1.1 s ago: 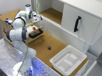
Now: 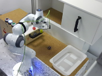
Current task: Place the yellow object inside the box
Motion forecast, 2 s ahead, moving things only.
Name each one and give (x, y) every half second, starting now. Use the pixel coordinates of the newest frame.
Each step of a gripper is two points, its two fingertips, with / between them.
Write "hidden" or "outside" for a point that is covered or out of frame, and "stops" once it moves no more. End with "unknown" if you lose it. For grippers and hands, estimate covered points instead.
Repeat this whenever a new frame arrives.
yellow block: (41, 31) (47, 37) (53, 43) (59, 51) hidden
gripper: (43, 29)/(41, 29) (48, 34)/(46, 34) (55, 40)/(52, 40) (62, 49)/(60, 48) (67, 54)/(65, 53)

